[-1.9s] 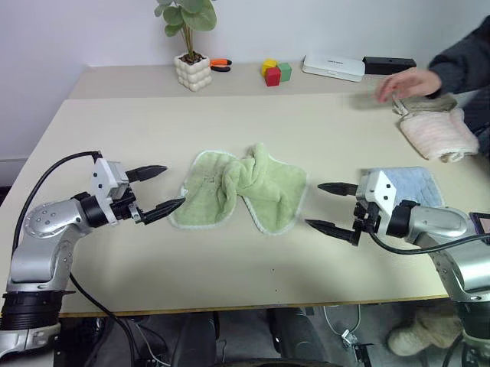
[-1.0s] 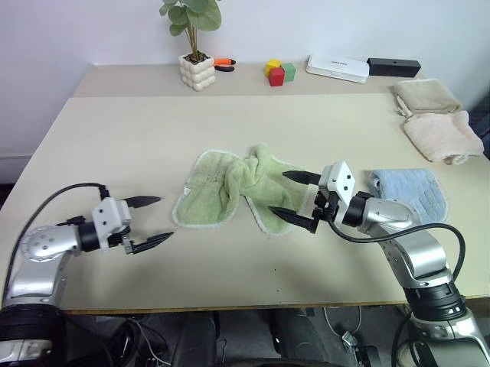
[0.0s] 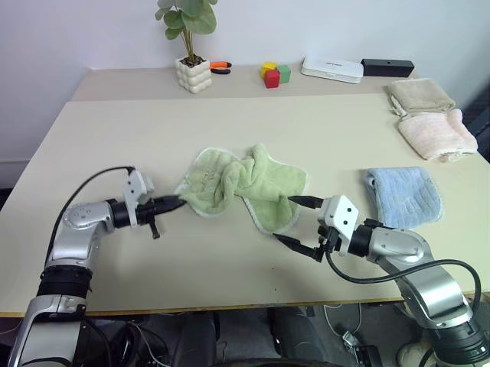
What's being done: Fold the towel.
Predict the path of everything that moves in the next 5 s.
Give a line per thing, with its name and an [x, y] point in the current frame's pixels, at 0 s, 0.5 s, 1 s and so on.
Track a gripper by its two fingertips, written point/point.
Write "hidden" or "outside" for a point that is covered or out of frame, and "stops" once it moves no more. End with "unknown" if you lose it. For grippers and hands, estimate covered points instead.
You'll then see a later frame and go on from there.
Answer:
light green towel: [245, 185] [250, 183] [248, 182] [247, 170] [237, 31] [237, 149] [242, 187] [243, 188] stops
left gripper: [184, 199]/[186, 202] [181, 171]/[185, 174] [179, 183]/[181, 186] [171, 142]/[175, 144] [111, 17]/[114, 20] [149, 144]/[151, 149] [141, 209]/[143, 214] [147, 198]/[149, 203] [153, 188]/[155, 191] [158, 181]/[160, 183] [160, 176]/[169, 189]
right gripper: [288, 198]/[273, 234] [274, 216]/[269, 240] [284, 222]/[284, 225] [310, 137]/[309, 139] [375, 2]/[374, 6] [328, 146]/[325, 150] [348, 197]/[346, 201] [348, 187]/[346, 190] [348, 176]/[346, 180] [349, 169]/[346, 173] [347, 170]/[338, 181]

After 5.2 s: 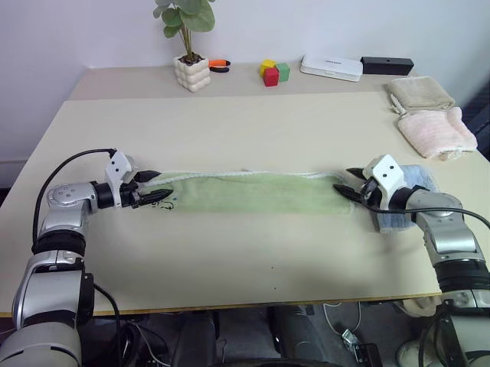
light green towel: [243, 192] [243, 192] [243, 192] [243, 192] [243, 192] [243, 192] [243, 192] [243, 191] [239, 188] [227, 187] [217, 187]
left gripper: [162, 173]/[174, 190] [135, 151]/[152, 163] [146, 147]/[160, 154] [156, 153]/[175, 162] [166, 158]/[190, 170] [183, 154]/[198, 178] [193, 156]/[204, 186] [190, 153]/[204, 182] [186, 152]/[201, 180] [181, 152]/[196, 180] [179, 154]/[195, 183]
right gripper: [346, 170]/[333, 185] [360, 140]/[338, 155] [348, 142]/[331, 147] [348, 157]/[327, 156] [348, 171]/[322, 165] [357, 211]/[330, 200] [349, 212]/[328, 201] [334, 185]/[330, 184] [326, 173]/[323, 174] [263, 171]/[260, 174] [230, 190]/[227, 195]

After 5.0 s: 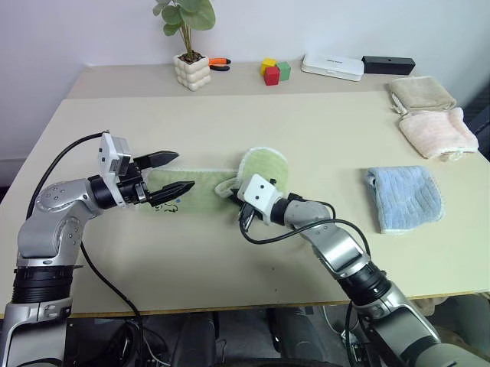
light green towel: [217, 187] [213, 187] [213, 187] [211, 187] [207, 190] [208, 189] [210, 189] [211, 189] [213, 189] [225, 187] [252, 182]
left gripper: [179, 154]/[195, 183] [178, 153]/[194, 180] [179, 153]/[195, 181] [180, 154]/[196, 181] [181, 154]/[198, 181] [175, 168]/[188, 186] [168, 186]/[176, 192] [155, 197]/[160, 196] [149, 196]/[153, 197] [167, 182]/[170, 183] [239, 166]/[242, 167]
right gripper: [230, 190]/[227, 195] [221, 170]/[207, 193] [252, 149]/[236, 169] [271, 155]/[263, 160] [244, 179]/[243, 182] [250, 171]/[245, 185] [262, 160]/[251, 188] [274, 155]/[262, 192] [279, 151]/[264, 186] [290, 149]/[273, 183] [337, 150]/[315, 179]

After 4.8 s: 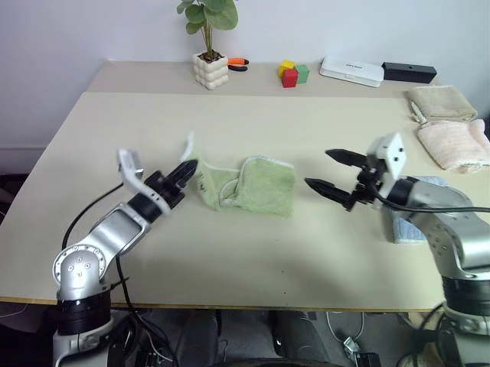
light green towel: [239, 183] [271, 181] [269, 186] [267, 186] [265, 187] [263, 188] [262, 188] [261, 188] [264, 187] [272, 183] [231, 163]
left gripper: [194, 160]/[198, 161] [305, 174]/[308, 176] [285, 189]/[309, 203] [271, 165]/[286, 172] [258, 141]/[262, 140] [250, 159]/[253, 159] [225, 148]/[242, 153] [222, 168]/[234, 173] [241, 186]/[238, 189] [251, 183]/[248, 186] [213, 169]/[213, 172]
right gripper: [325, 151]/[304, 180] [356, 149]/[332, 177] [363, 147]/[337, 174] [327, 149]/[312, 163] [290, 151]/[286, 152] [287, 172]/[283, 173] [297, 167]/[291, 167] [333, 165]/[320, 183] [360, 163]/[341, 194] [357, 162]/[339, 194] [350, 162]/[333, 193]

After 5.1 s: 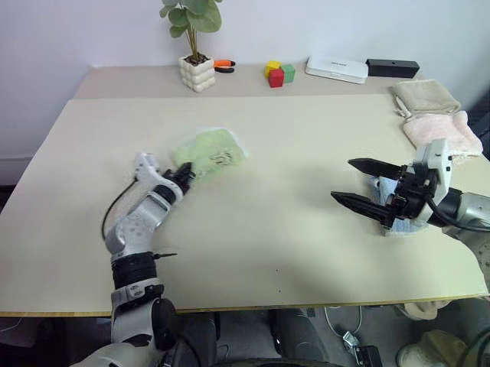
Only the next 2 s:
light green towel: [208, 154] [89, 175] [106, 173] stops
left gripper: [191, 163]/[192, 166] [87, 187]/[90, 190] [112, 173]/[114, 177] [148, 163]/[159, 174] [183, 154]/[204, 172]
right gripper: [348, 161]/[331, 193] [335, 159]/[320, 189] [337, 157]/[322, 187] [338, 157]/[324, 191] [338, 158]/[327, 195]

